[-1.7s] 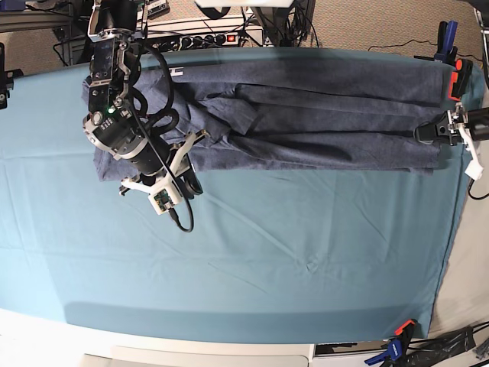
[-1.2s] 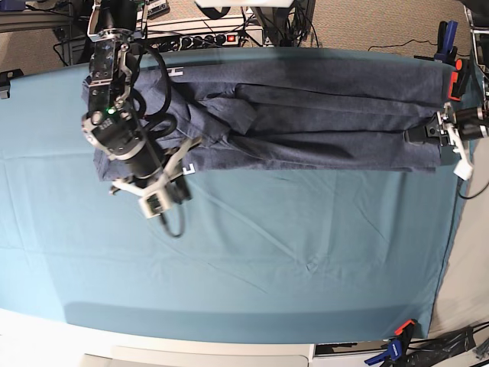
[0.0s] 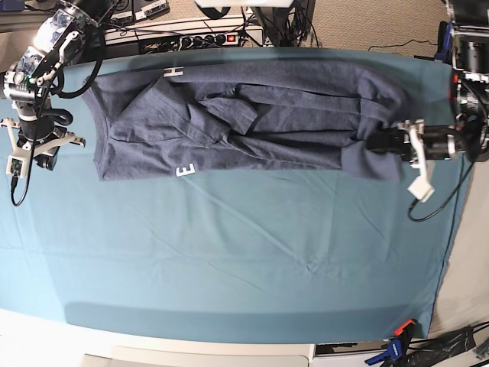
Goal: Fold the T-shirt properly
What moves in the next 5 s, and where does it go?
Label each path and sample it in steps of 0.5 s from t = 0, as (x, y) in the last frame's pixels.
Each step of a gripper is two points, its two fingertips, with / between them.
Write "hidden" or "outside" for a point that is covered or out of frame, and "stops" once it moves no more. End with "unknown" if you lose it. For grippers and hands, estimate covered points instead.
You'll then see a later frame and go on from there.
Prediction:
dark blue T-shirt with white lettering: (245, 118) (234, 118) (223, 118) (213, 118) stops
robot's left gripper: (372, 149)/(371, 148) (343, 148)/(342, 148) (313, 137)/(312, 136) (266, 139)/(265, 138) (263, 139)/(262, 138) (265, 142)/(260, 136) (264, 146)/(257, 135) (205, 120)/(199, 106) (216, 169)/(215, 167) (321, 193)/(320, 193) (326, 167)/(326, 166)

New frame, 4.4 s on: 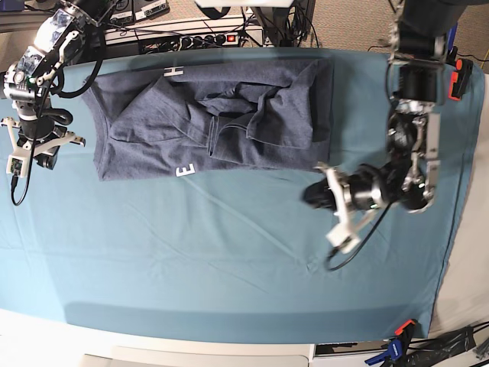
robot's left gripper: (301, 200)/(301, 200) (328, 161)/(328, 161) (325, 158)/(324, 157) (306, 147)/(305, 147) (293, 126)/(292, 126) (292, 138)/(292, 137) (307, 140)/(307, 139) (293, 118)/(292, 118) (250, 102)/(250, 101) (239, 92)/(238, 91) (250, 114)/(238, 100)
robot's right gripper: (56, 158)/(50, 157) (56, 158)/(50, 157) (56, 158)/(50, 157) (56, 158)/(50, 157) (56, 158)/(50, 157) (56, 159)/(50, 157) (56, 159)/(50, 157) (57, 160)/(51, 159) (57, 160)/(51, 159) (62, 159)/(51, 156) (101, 144)/(89, 139)

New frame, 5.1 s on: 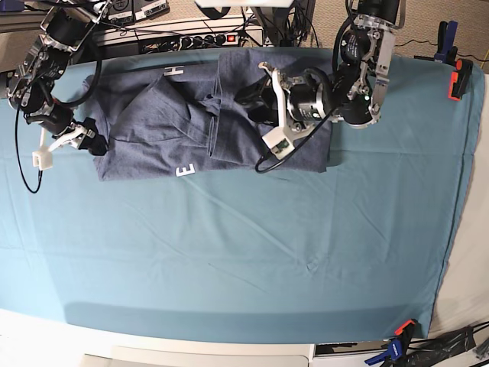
dark blue T-shirt with white lettering: (213, 116) (213, 116) (213, 116) (214, 116) (220, 116) (236, 114) (256, 112) (264, 112) (269, 112) (273, 112) (275, 112)
robot's left gripper: (251, 115)/(239, 100) (251, 116)/(239, 101) (251, 115)/(239, 101) (251, 116)/(239, 101) (254, 119)/(242, 104) (305, 148)/(291, 136) (345, 159)/(329, 148) (344, 159)/(329, 148) (344, 159)/(329, 148) (345, 161)/(329, 150) (399, 187)/(381, 179)
robot's right gripper: (108, 144)/(96, 140) (116, 129)/(106, 127) (119, 126)/(109, 124) (118, 125)/(117, 125) (119, 143)/(118, 143) (171, 134)/(170, 136) (238, 116)/(236, 117) (281, 107)/(280, 109) (301, 114)/(299, 116) (311, 114)/(310, 116) (315, 112)/(314, 114)

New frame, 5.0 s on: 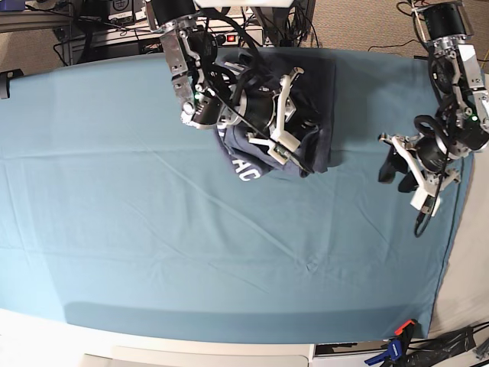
robot's left gripper: (399, 187)/(381, 179) (400, 188)/(383, 180) (400, 188)/(383, 180) (397, 185)/(380, 177) (396, 177)/(379, 169) (396, 175)/(378, 166) (396, 174)/(378, 166) (390, 170)/(373, 162) (374, 129)/(358, 120) (323, 111)/(305, 95) (274, 108)/(258, 90)
robot's right gripper: (315, 112)/(314, 114) (319, 112)/(318, 115) (360, 71)/(353, 90) (360, 82)/(353, 103) (302, 158)/(297, 164) (248, 167)/(248, 167) (241, 149)/(241, 150) (242, 164)/(241, 164) stops

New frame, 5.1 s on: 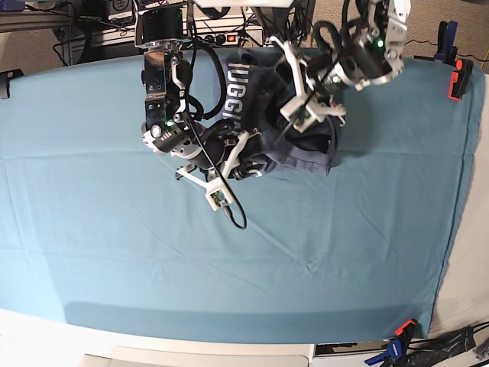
robot's left gripper: (276, 111)/(260, 94) (275, 114)/(268, 107) (286, 96)/(285, 95) (296, 93)/(295, 92) (308, 96)/(298, 88) (311, 108)/(298, 96) (307, 106)/(295, 95) (305, 101)/(304, 100) (324, 91)/(323, 90) (339, 81)/(338, 80) (367, 78)/(366, 77)

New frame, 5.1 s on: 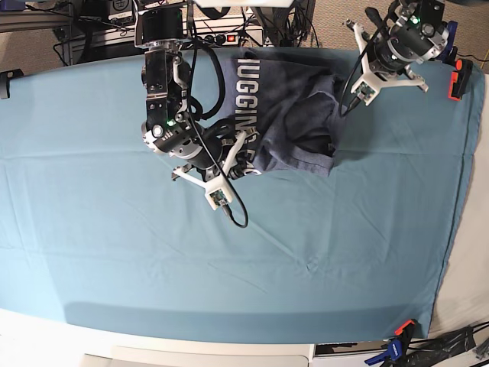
dark blue T-shirt with white lettering: (279, 112) (280, 112) (280, 112) (280, 113) (281, 113) (281, 113) (281, 114) (283, 128) (286, 133) (297, 136) (303, 138)
robot's left gripper: (367, 74)/(365, 73) (345, 60)/(341, 57) (328, 58)/(327, 57) (322, 54)/(321, 54) (311, 58)/(310, 57) (312, 69)/(311, 68) (312, 67)/(311, 67) (314, 101)/(313, 101) (321, 116)/(321, 116) (351, 136)/(350, 136) (351, 164)/(350, 164)
robot's right gripper: (239, 166)/(238, 166) (242, 191)/(234, 195) (235, 196)/(234, 196) (231, 201)/(230, 202) (231, 195)/(230, 195) (233, 184)/(233, 184) (224, 183)/(224, 183) (231, 172)/(231, 172) (236, 165)/(235, 165) (234, 164)/(234, 164) (239, 132)/(239, 133)

